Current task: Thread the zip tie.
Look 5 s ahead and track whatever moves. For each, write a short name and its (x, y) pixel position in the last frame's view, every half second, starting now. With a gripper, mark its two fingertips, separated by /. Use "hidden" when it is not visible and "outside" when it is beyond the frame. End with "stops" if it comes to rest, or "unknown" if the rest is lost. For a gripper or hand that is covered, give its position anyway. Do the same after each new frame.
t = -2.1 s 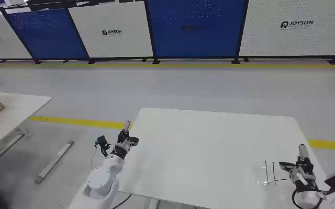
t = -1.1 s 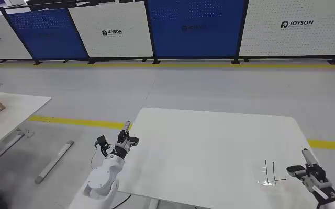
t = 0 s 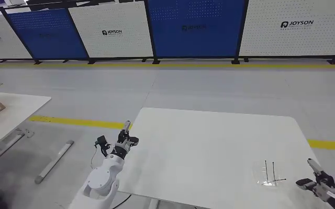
robot's right gripper: (310, 159)/(299, 180) (312, 168)/(300, 184) (303, 168)/(297, 185) (301, 175)/(300, 191) (296, 173)/(298, 186) (285, 172)/(291, 184) (285, 170)/(292, 181) (282, 172)/(288, 182) (280, 174)/(284, 180) (280, 175)/(283, 180) (281, 177)/(281, 177)

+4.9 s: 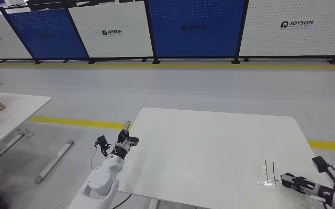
black zip tie: (274, 181) (278, 178) (280, 177) (266, 168) (251, 163) (251, 155) (249, 156) (243, 151) (243, 151) (236, 148) (226, 150)
robot's left gripper: (134, 137)/(128, 120) (134, 137)/(128, 120) (134, 137)/(128, 120) (134, 137)/(128, 120) (134, 137)/(128, 120) (134, 137)/(128, 120) (134, 137)/(128, 120) (134, 137)/(128, 120) (161, 148)/(162, 131) (166, 152)/(165, 134) (179, 158)/(181, 138)
robot's right gripper: (280, 176)/(281, 178) (285, 173)/(285, 173) (289, 172)/(289, 172) (282, 162)/(282, 162) (261, 163)/(261, 163) (263, 153)/(263, 153) (260, 155)/(260, 155) (255, 150)/(255, 150) (255, 150)/(255, 150) (252, 147)/(252, 147) (231, 150)/(231, 150)

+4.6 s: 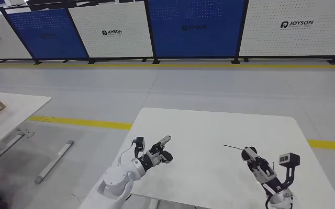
black zip tie: (234, 147) (224, 150) (215, 153) (205, 156) (203, 158) (198, 159) stops
robot's left gripper: (170, 154)/(170, 135) (179, 158)/(181, 138) (179, 158)/(181, 138) (189, 168)/(191, 148) (197, 169)/(194, 146) (199, 168)/(196, 145) (199, 166)/(198, 146) (197, 161)/(197, 144) (199, 154)/(199, 152) (201, 157)/(201, 153) (201, 156)/(201, 156)
robot's right gripper: (244, 147)/(244, 147) (231, 150)/(231, 150) (214, 153)/(214, 153) (213, 153)/(213, 153) (211, 155)/(211, 155) (206, 155)/(206, 155) stops

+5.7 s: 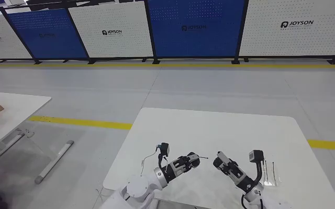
black zip tie: (198, 157) (193, 158) (188, 147) (178, 131) (176, 130) (180, 139) (182, 150) (181, 155) (180, 156) (180, 154) (180, 152)
robot's left gripper: (199, 154)/(199, 154) (194, 157)/(194, 156) (192, 143)/(192, 143) (179, 130)/(179, 129) (169, 123)/(169, 123) (183, 139)/(183, 139) (185, 145)/(185, 145) (182, 156)/(182, 156) (184, 146)/(184, 146) (181, 152)/(180, 152) (176, 146)/(176, 146)
robot's right gripper: (219, 153)/(215, 158) (232, 154)/(224, 161) stops

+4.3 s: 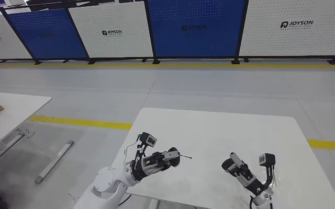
black zip tie: (180, 155) (180, 153) (182, 153) (192, 164) (194, 170) (193, 163) (192, 158) stops
robot's left gripper: (181, 152)/(180, 152) (177, 147)/(176, 147) (185, 150)/(185, 150) (193, 160)/(193, 160) (195, 168)/(195, 168) (193, 155)/(193, 155) stops
robot's right gripper: (232, 154)/(224, 161) (232, 154)/(224, 161) (232, 154)/(224, 161) (232, 154)/(224, 161) (232, 154)/(224, 161) (232, 154)/(224, 161) (235, 155)/(230, 159) (247, 150)/(257, 160) (248, 154)/(269, 163) (252, 156)/(282, 165) (256, 162)/(291, 167)

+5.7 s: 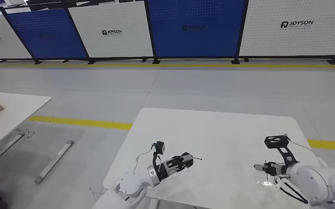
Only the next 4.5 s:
robot's right gripper: (254, 167)/(289, 164) (254, 167)/(289, 164) (254, 167)/(288, 164) (248, 170)/(279, 163) (255, 170)/(285, 167) (262, 171)/(278, 169) (261, 171)/(271, 170) (262, 173)/(268, 173) stops

